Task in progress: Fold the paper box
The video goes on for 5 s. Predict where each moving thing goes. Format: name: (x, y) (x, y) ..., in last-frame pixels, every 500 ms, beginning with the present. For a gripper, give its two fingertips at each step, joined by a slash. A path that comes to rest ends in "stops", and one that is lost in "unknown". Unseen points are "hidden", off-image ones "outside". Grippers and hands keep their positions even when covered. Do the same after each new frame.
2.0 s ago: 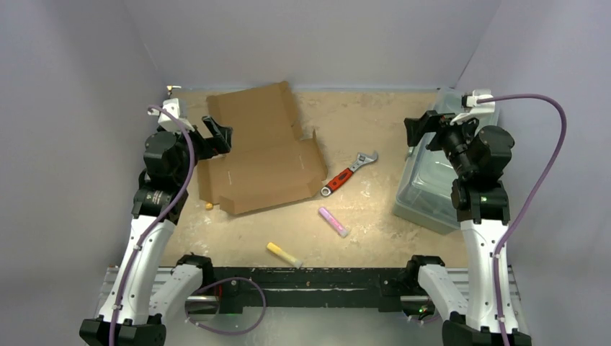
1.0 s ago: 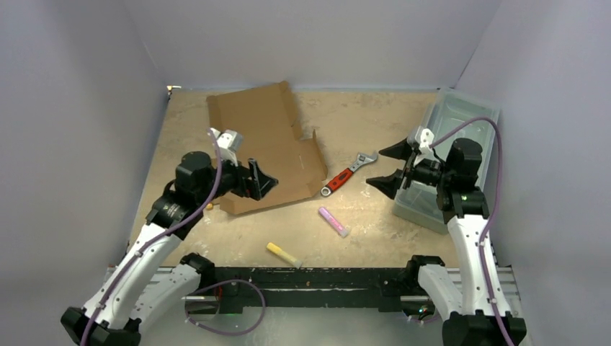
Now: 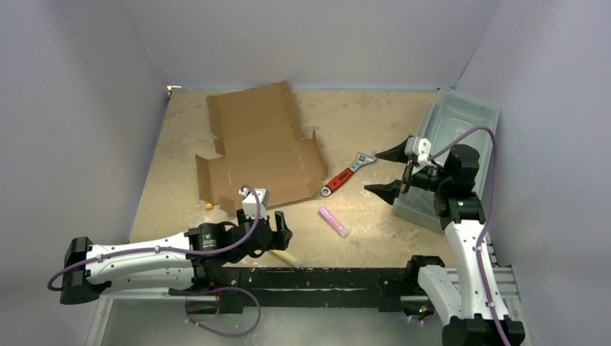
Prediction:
robot's left gripper: (266, 230)/(291, 232) (267, 243)/(290, 243) (274, 242)/(297, 236) (274, 238)/(295, 227) (280, 234)/(300, 232) (285, 230)/(306, 233) (279, 224)/(301, 228) (262, 183)/(293, 196) (261, 170)/(285, 189) (254, 161)/(281, 179) (254, 161)/(280, 179)
robot's right gripper: (365, 184)/(375, 155) (365, 190)/(374, 161) (366, 191)/(373, 161) (369, 191)/(377, 163) (363, 187)/(372, 158) (366, 188)/(377, 158) (365, 190)/(375, 161) (365, 188)/(375, 160) (334, 198)/(339, 173) (337, 197)/(330, 177) (336, 187)/(333, 179)

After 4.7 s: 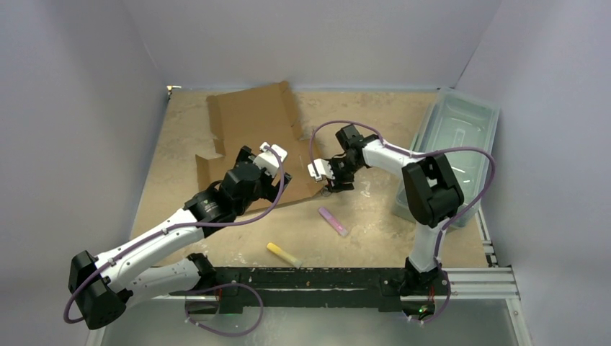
red-handled adjustable wrench: (350, 173) (359, 166) (367, 159) (374, 154) (374, 154) (374, 154) hidden (374, 154) stops
pink highlighter: (333, 222) (333, 222) (333, 222) (333, 222) (333, 222) hidden (360, 168) (360, 168) (360, 168) (360, 168) hidden
yellow highlighter: (284, 255) (284, 255) (284, 255) (284, 255) (284, 255) (284, 255) (284, 255) (284, 255) hidden (325, 195) (343, 186)
robot's left gripper: (254, 161)/(281, 179) (254, 161)/(280, 179) (254, 161)/(280, 179) (248, 161)/(275, 177) (237, 158)/(266, 172) (236, 158)/(265, 171) (235, 158)/(265, 171) (211, 156)/(243, 162) (182, 156)/(217, 152) stops
robot's right gripper: (335, 192)/(330, 176) (345, 181)/(344, 173) (360, 155)/(366, 140) (338, 203)/(338, 179) (335, 234)/(335, 213) (340, 209)/(341, 205) (348, 163)/(359, 149) (309, 245)/(303, 227) (281, 263)/(279, 242) (289, 230)/(290, 228) (349, 173)/(352, 170)

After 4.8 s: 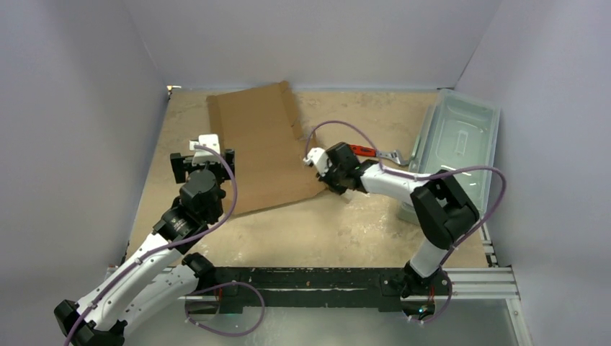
brown cardboard box: (264, 151) (266, 152) (268, 152) (270, 153) (276, 155) (277, 157) (278, 158) (274, 152) (266, 140) (270, 150) (274, 159)
yellow highlighter: (339, 187) (351, 184) (360, 181) stops
robot's left gripper: (185, 155)/(220, 152) (190, 153)/(225, 152) (195, 152)/(230, 153) (198, 152)/(231, 154) (203, 158)/(233, 151) (207, 168)/(218, 147) (214, 145)/(218, 132) (215, 128)/(216, 127) (218, 119)/(219, 119) (227, 142)/(229, 143) (231, 150)/(232, 150)
robot's right gripper: (332, 188)/(334, 184) (350, 173)/(364, 160) (319, 157)/(331, 147) (329, 157)/(329, 157) (335, 144)/(335, 144) (336, 148)/(336, 148) (336, 148)/(336, 148) (336, 150)/(339, 148) (348, 151)/(363, 122) (334, 209)/(334, 180) (318, 162)/(325, 139)

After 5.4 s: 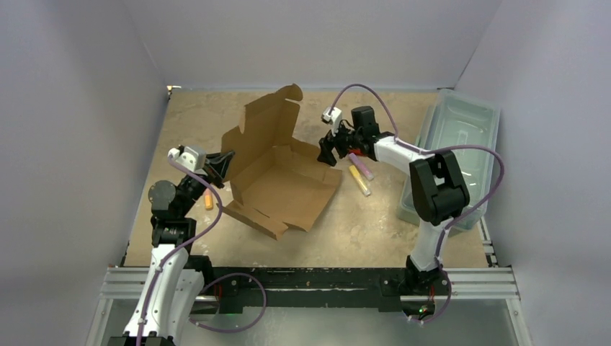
brown cardboard box: (278, 166) (277, 166) (276, 163) (273, 146) (277, 152) (285, 169) (286, 173) (277, 159) (274, 154) (276, 151) (284, 153)
robot's left gripper: (232, 150)/(233, 151) (232, 149)/(233, 150) (228, 146)/(229, 146) (218, 135)/(219, 135) (218, 135)/(218, 136) (230, 151)/(231, 152) (235, 153)/(236, 153) (238, 123)/(239, 123) (248, 109)/(249, 111) (256, 104)/(257, 105) (261, 111)/(262, 113)
robot's right gripper: (318, 158)/(328, 143) (318, 148)/(319, 148) (324, 152)/(325, 152) (340, 142)/(340, 141) (347, 135)/(348, 135) (346, 137)/(346, 137) (336, 157)/(344, 142) (335, 100)/(339, 61) (309, 120)/(309, 82) (316, 107)/(321, 66) (311, 103)/(311, 100)

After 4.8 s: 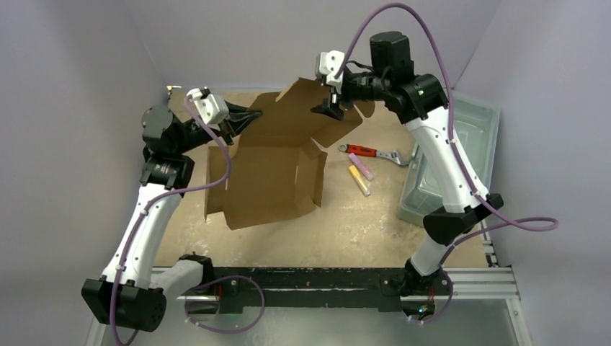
brown cardboard box: (279, 152) (295, 156) (307, 156) (315, 152) (319, 151) (313, 146) (306, 145) (302, 147) (301, 153) (306, 156) (307, 156)
robot's left gripper: (261, 109)/(262, 111) (231, 96)/(252, 115) (192, 151)/(220, 155) (222, 179)/(240, 174) (243, 171)/(250, 168) (243, 147)/(244, 147) (240, 144)/(241, 144) (236, 144)/(237, 144) (233, 145)/(234, 145) (237, 155)/(245, 154) (217, 139)/(234, 139)
robot's right gripper: (311, 108)/(314, 84) (330, 113)/(330, 113) (372, 123)/(372, 123) (373, 131)/(374, 131) (373, 133)/(373, 133) (371, 137)/(371, 137) (365, 148)/(366, 147) (359, 158)/(360, 157) (358, 166)/(358, 166) (359, 165)/(359, 164) (361, 161)/(361, 161)

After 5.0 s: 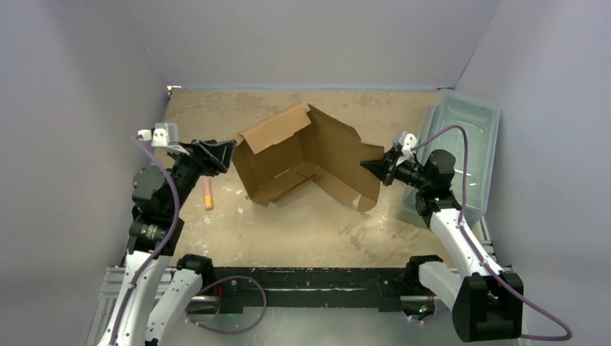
robot's left gripper: (217, 139)/(234, 139) (214, 140)/(235, 144) (228, 139)/(240, 139) (231, 149)/(240, 149) (212, 134)/(237, 145) (240, 141)/(254, 154) (267, 161)/(277, 169) (286, 155)/(299, 158) (269, 118)/(281, 116) (260, 96)/(273, 94) (250, 83)/(268, 76)

